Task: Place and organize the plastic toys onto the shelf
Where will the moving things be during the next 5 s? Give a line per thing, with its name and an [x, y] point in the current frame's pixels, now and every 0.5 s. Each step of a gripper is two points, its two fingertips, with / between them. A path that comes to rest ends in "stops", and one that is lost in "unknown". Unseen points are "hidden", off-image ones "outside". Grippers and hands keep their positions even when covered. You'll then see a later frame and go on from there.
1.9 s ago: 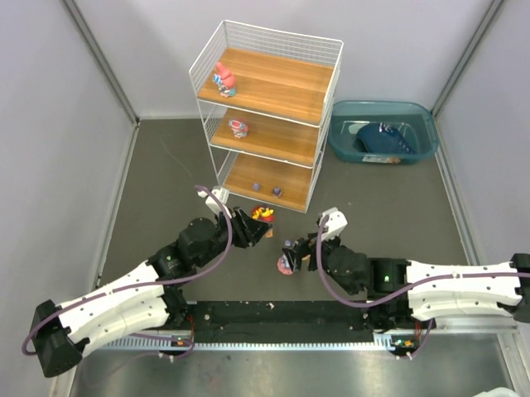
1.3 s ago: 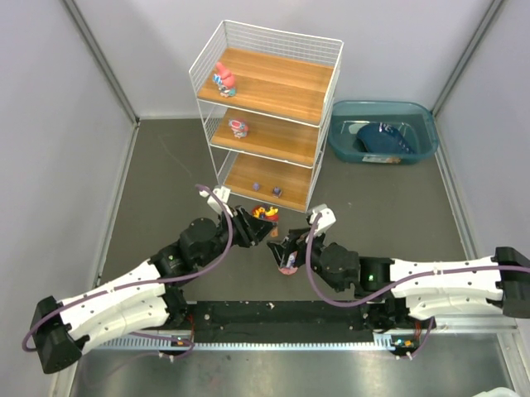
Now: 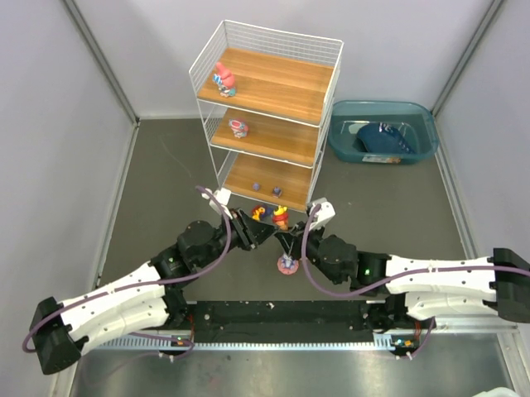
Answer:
yellow bear toy with red shirt: [281, 218] [303, 211] [307, 239] [302, 243] [301, 242] [301, 241] [297, 231] [269, 169] [240, 109] hidden hidden
robot's left gripper: [274, 227]/[279, 227] [259, 223]/[270, 229] [282, 220]/[282, 243] [290, 224]/[288, 251] [301, 230]/[301, 256] [305, 226]/[306, 249] [306, 234]/[306, 245] [297, 222]/[301, 231] [234, 91]/[249, 96] [262, 88]/[277, 96] [249, 69]/[264, 76]
robot's right gripper: [278, 230]/[281, 229] [298, 225]/[301, 223] [303, 255]/[304, 251] [299, 260]/[299, 255] [298, 258]/[298, 254] [296, 259]/[297, 254] [297, 257]/[297, 252] [329, 246]/[338, 220] [362, 227]/[376, 210] [371, 228]/[385, 213] [368, 230]/[383, 216]

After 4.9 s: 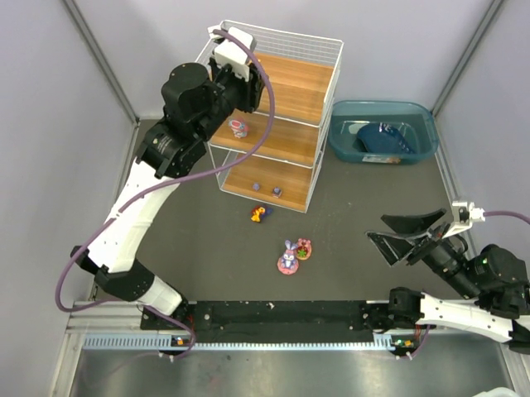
robot's left gripper: [249, 69]/[265, 76] [252, 72]/[267, 79] [247, 70]/[261, 77] [250, 73]/[264, 79] [252, 75]/[266, 81] [253, 76]/[267, 82] [255, 77]/[269, 82] [255, 77]/[269, 83] [254, 76]/[270, 83] [252, 76]/[272, 84] [250, 75]/[274, 85]
robot's right gripper: [368, 230]/[383, 216] [368, 231]/[383, 217] [366, 231]/[382, 218] [365, 231]/[382, 218] [365, 231]/[382, 218] [365, 232]/[381, 218] [365, 232]/[381, 219] [363, 233]/[380, 219] [360, 235]/[376, 221] stops

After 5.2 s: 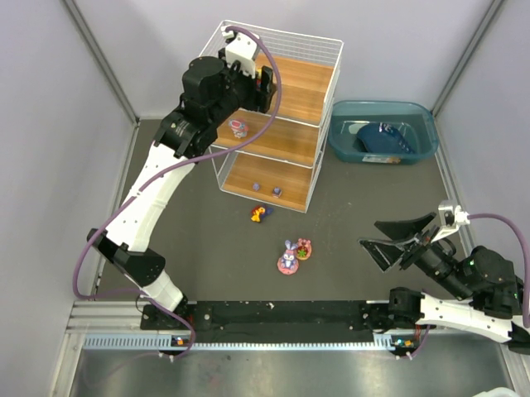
robot's left gripper: [250, 75]/[274, 86] [247, 74]/[273, 85] [244, 69]/[271, 81] [220, 84]/[249, 98] [239, 199]/[255, 211] [247, 227]/[263, 237] [245, 231]/[266, 235] [273, 251]/[291, 265] [266, 254]/[291, 264] [269, 256]/[295, 265] [270, 259]/[297, 268]
robot's right gripper: [360, 238]/[376, 222] [359, 240]/[374, 224] [360, 240]/[375, 224] [359, 239]/[375, 223] [325, 244]/[352, 235] [314, 255]/[339, 249] [310, 256]/[333, 249] [313, 254]/[336, 249] [316, 250]/[338, 246] [323, 241]/[345, 238] [325, 242]/[348, 239]

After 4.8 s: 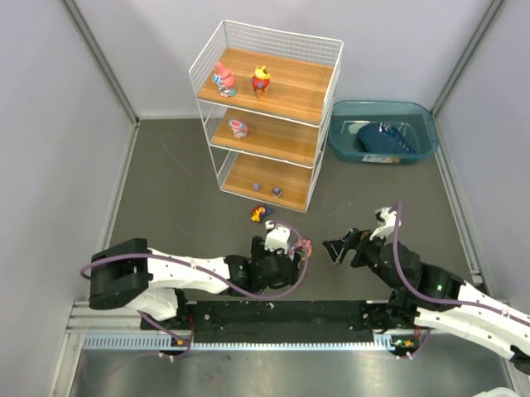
purple bunny toy with pink base: [288, 258] hidden hidden hidden hidden [277, 127] [293, 92] [292, 87] [297, 139] [302, 209] [314, 221]
robot's left gripper: [270, 257]/[297, 266] [272, 260]/[299, 269] [275, 261]/[297, 268] [277, 262]/[295, 268] [269, 240]/[288, 248] [259, 129]/[284, 136] [288, 103]/[313, 113] [278, 95]/[301, 104] [288, 134]/[306, 148] [293, 210]/[300, 232] [312, 219]/[319, 241]
robot's right gripper: [324, 241]/[347, 239] [326, 242]/[349, 239] [327, 242]/[350, 239] [327, 241]/[351, 239] [330, 239]/[354, 237] [331, 238]/[354, 236] [335, 240]/[358, 237] [339, 241]/[362, 239] [349, 231]/[372, 228] [341, 216]/[359, 210] [325, 219]/[339, 212]

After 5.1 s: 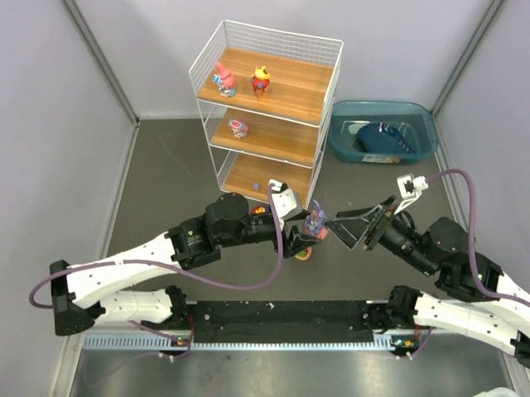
purple bunny toy with pink base: [316, 221] [320, 216] [321, 218] [325, 218] [327, 217] [328, 215] [328, 215] [326, 218] [323, 221] [327, 220] [330, 219]
robot's left gripper: [312, 217]/[320, 239] [316, 212]/[325, 234] [319, 215]/[327, 237] [320, 216]/[329, 239] [321, 214]/[330, 237] [320, 212]/[329, 235] [320, 212]/[330, 235] [320, 211]/[330, 235] [322, 200]/[336, 234] [320, 203]/[334, 237] [324, 206]/[338, 238]
robot's right gripper: [324, 220]/[337, 213] [317, 221]/[329, 215] [318, 220]/[326, 216] [323, 220]/[328, 219] [326, 217]/[329, 219] [326, 216]/[328, 218] [326, 216]/[328, 218] [326, 216]/[328, 218] [322, 223]/[325, 226] [326, 223]/[329, 225] [328, 222]/[331, 224]

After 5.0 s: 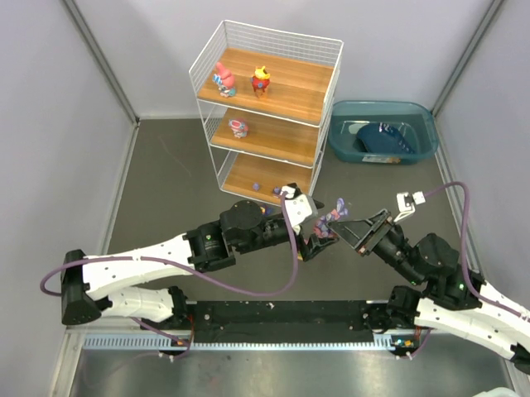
purple bunny toy with pink base: [330, 219] [331, 219] [332, 220] [332, 220] [332, 219] [326, 213] [306, 175] [302, 108] [305, 93] [301, 87] [301, 83]
robot's left gripper: [324, 206]/[338, 238] [324, 209]/[337, 239] [322, 212]/[336, 243] [326, 214]/[336, 238] [327, 215]/[336, 238] [321, 215]/[332, 237] [297, 180]/[313, 196] [289, 114]/[309, 128] [293, 101]/[314, 113] [284, 87]/[305, 98] [290, 90]/[311, 101]
robot's right gripper: [328, 222]/[331, 224] [329, 222]/[332, 224] [330, 222]/[333, 223] [331, 221]/[333, 223] [332, 221]/[334, 223] [337, 218]/[344, 220] [371, 216]/[380, 217] [373, 219]/[384, 221] [378, 221]/[389, 223] stops

